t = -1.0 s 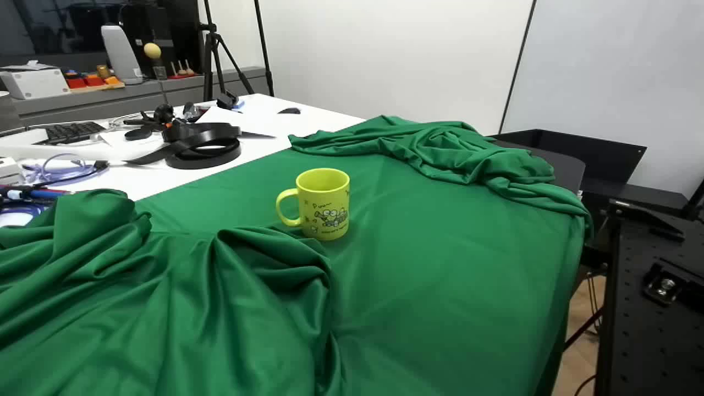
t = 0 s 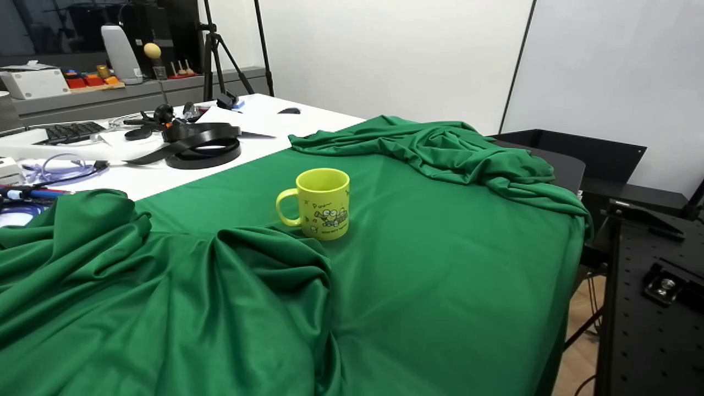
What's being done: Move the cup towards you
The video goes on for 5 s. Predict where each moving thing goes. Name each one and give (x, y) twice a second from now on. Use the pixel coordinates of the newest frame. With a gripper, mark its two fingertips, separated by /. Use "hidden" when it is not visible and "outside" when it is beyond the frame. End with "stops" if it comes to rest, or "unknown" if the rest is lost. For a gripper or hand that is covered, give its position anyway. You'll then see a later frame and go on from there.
yellow-green mug: (319, 205) (319, 205) (319, 205) (319, 205) (319, 205) (319, 205) (319, 204) (321, 202) (339, 182) (383, 175) (407, 196)
black robot gripper: outside outside outside (345, 139)/(393, 125) (333, 165)/(381, 149) (331, 185)/(371, 170) (337, 190)/(362, 182) (343, 189)/(352, 187) (361, 169)/(370, 167) (405, 161)/(415, 158) (428, 181)/(437, 178)

